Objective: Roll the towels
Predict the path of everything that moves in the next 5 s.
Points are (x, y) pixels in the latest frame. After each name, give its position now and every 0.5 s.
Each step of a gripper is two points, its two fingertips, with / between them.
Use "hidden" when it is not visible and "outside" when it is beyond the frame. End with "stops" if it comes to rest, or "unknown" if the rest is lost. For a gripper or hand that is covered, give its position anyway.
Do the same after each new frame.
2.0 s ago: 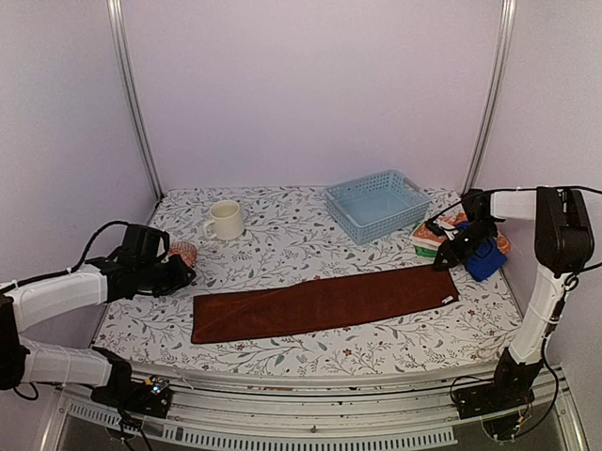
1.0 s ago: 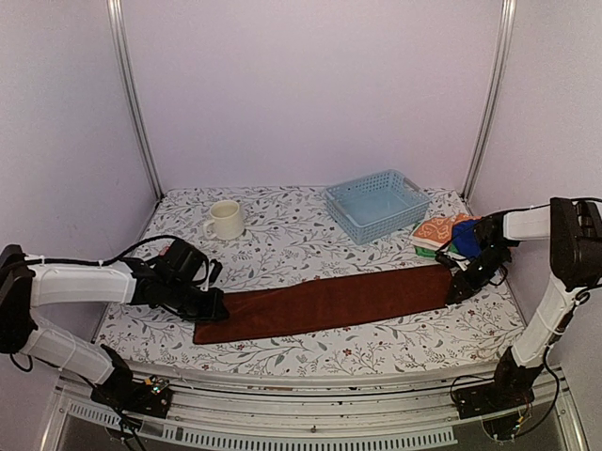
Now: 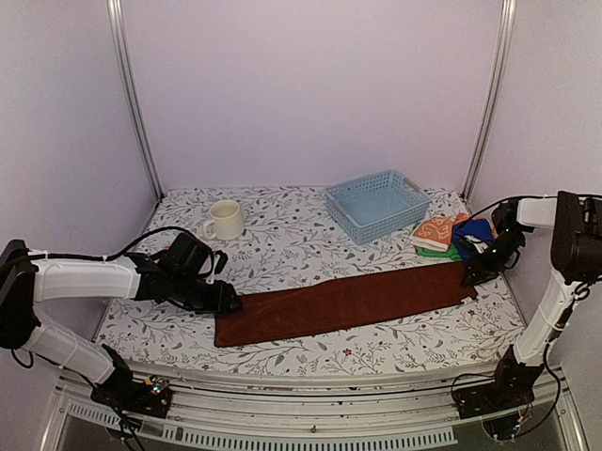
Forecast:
dark red towel: (346, 303) (346, 303) (346, 303) (346, 303) (348, 302) (354, 301) (364, 299) (349, 302) (336, 305) (326, 306) (319, 307)
robot's left gripper: (226, 307)/(242, 307) (227, 308)/(244, 308) (228, 308)/(244, 308) (227, 309)/(244, 310) (226, 305)/(243, 307) (224, 297)/(241, 299) (222, 297)/(240, 299) (222, 299)/(239, 302) (218, 305)/(236, 308) (214, 310)/(233, 312) (216, 312)/(232, 313)
robot's right gripper: (463, 285)/(471, 284) (465, 277)/(473, 276) (464, 280)/(471, 280) (462, 282)/(469, 281) (466, 280)/(467, 280) (475, 260)/(475, 260) (481, 253)/(482, 253) (427, 259)/(427, 259) (381, 274)/(381, 274) (336, 288)/(336, 288) (301, 277)/(301, 277)

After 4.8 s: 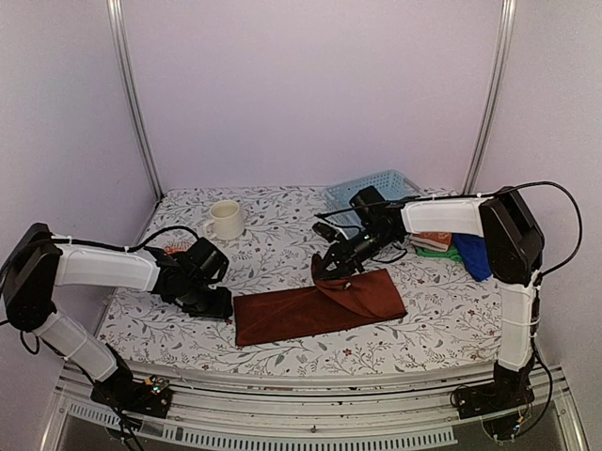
dark red towel: (322, 306) (314, 308) (309, 308) stops
robot's left gripper: (214, 312)/(232, 313) (219, 314)/(231, 314) (219, 316)/(228, 316) (219, 318)/(227, 317) (214, 319)/(225, 318) (217, 285)/(233, 283) (238, 233)/(270, 235) (248, 193)/(282, 201) (262, 206)/(281, 213) (275, 275)/(288, 279) (280, 303)/(292, 308)
robot's right gripper: (315, 278)/(315, 279) (284, 286)/(284, 286) (261, 292)/(261, 293) (246, 301)/(246, 301) (240, 296)/(248, 303) (306, 188)/(318, 191) (336, 232)/(349, 211) (342, 202)/(355, 173) (346, 252)/(362, 226) (344, 248)/(357, 230) (340, 278)/(346, 270)

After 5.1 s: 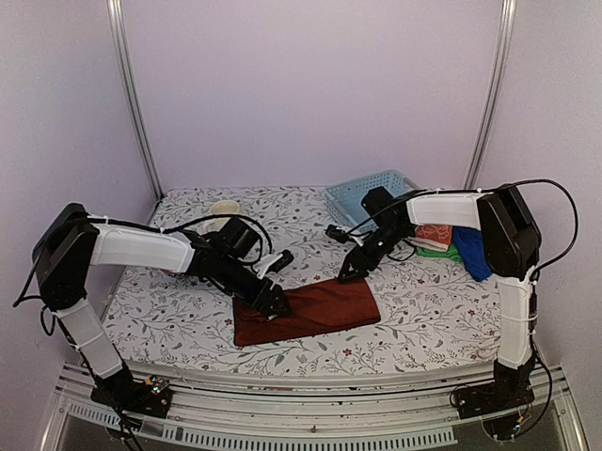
dark red towel: (307, 310) (307, 310) (307, 311) (307, 311) (315, 306) (332, 294) stops
robot's left gripper: (278, 307)/(290, 313) (249, 308)/(261, 316) (225, 311)/(243, 309) (238, 304)/(247, 302) (255, 289)/(255, 289) (269, 262)/(276, 262) (256, 271)/(271, 268) (267, 286)/(281, 282) (268, 294)/(281, 290) (275, 290)/(281, 288) (274, 287)/(274, 287)
robot's right gripper: (340, 280)/(346, 273) (342, 288)/(348, 282) (345, 290)/(350, 284) (350, 289)/(356, 282) (365, 289)/(371, 283) (391, 290)/(398, 286) (382, 270)/(388, 265) (383, 280)/(388, 275) (381, 286)/(386, 281) (380, 288)/(385, 283) (381, 291)/(386, 286)

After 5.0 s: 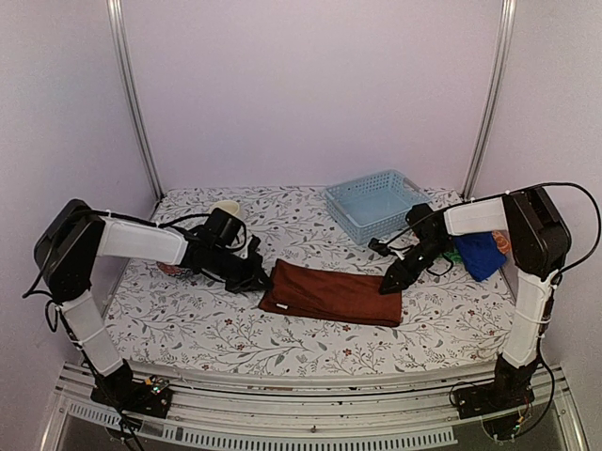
dark red towel: (332, 295) (332, 297) (332, 297) (331, 298) (323, 299) (317, 300) (316, 301) (313, 301) (311, 302) (312, 301) (312, 293)
robot's left gripper: (272, 286)/(272, 286) (265, 294)/(268, 293) (272, 269)/(279, 268) (304, 301)/(307, 301) (286, 281)/(289, 282) (306, 253)/(313, 257) (321, 339)/(322, 340) (304, 353)/(305, 354) (282, 320)/(292, 330) (278, 302)/(289, 308) (268, 304)/(294, 323)
robot's right gripper: (381, 292)/(386, 287) (381, 292)/(386, 287) (382, 271)/(388, 264) (391, 287)/(396, 281) (374, 328)/(376, 323) (381, 321)/(382, 315) (396, 220)/(403, 203) (365, 233)/(369, 221) (313, 247)/(317, 241) (314, 257)/(319, 253) (313, 256)/(322, 250)

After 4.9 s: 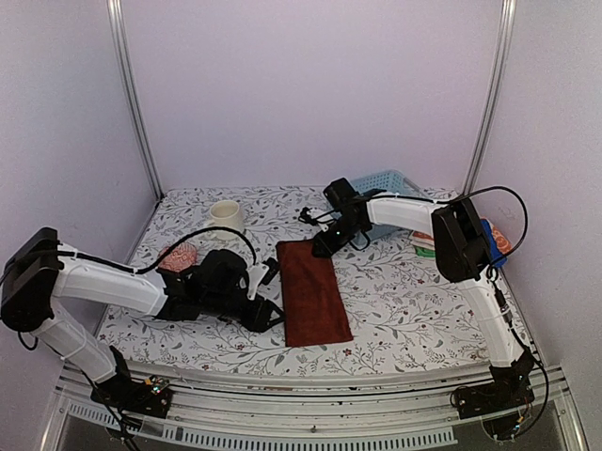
robot's left gripper: (273, 311)/(286, 319) (264, 288)/(289, 316) (247, 272)/(267, 289) (247, 285)/(267, 300) (247, 290)/(267, 304) (250, 301)/(267, 318) (295, 337)/(303, 358) (321, 340)/(326, 357) (322, 345)/(324, 353) (323, 347)/(323, 348) (323, 345)/(323, 345)
robot's right gripper: (317, 254)/(323, 249) (335, 236)/(340, 222) (345, 326)/(343, 309) (331, 346)/(328, 329) (335, 349)/(332, 333) (332, 341)/(331, 337) (338, 342)/(337, 341) (341, 345)/(341, 344) (341, 346)/(341, 345) (346, 347)/(342, 340) (345, 347)/(342, 338)

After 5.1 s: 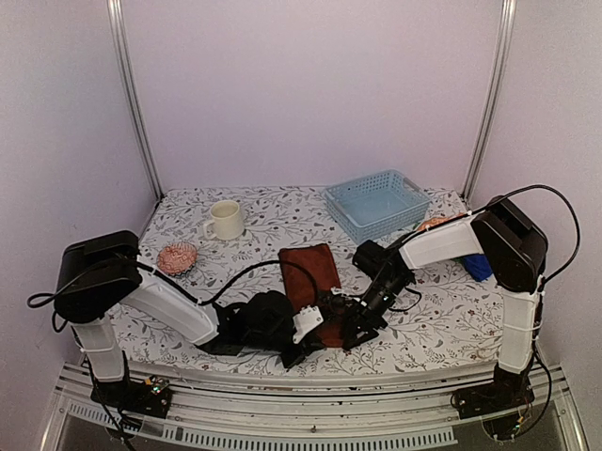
robot's left gripper: (322, 343)/(322, 344) (319, 340)/(319, 340) (315, 342)/(315, 342) (322, 336)/(322, 336) (320, 336)/(320, 336) (320, 336)/(320, 336) (318, 336)/(320, 335) (285, 311)/(294, 313) (290, 332)/(296, 348) (319, 334)/(321, 351) (322, 342)/(323, 348)
robot's right gripper: (345, 347)/(342, 338) (344, 341)/(343, 339) (342, 338)/(342, 338) (356, 328)/(357, 325) (349, 338)/(347, 325) (337, 340)/(334, 325) (337, 339)/(335, 333) (334, 343)/(333, 340) (337, 343)/(337, 342) stops

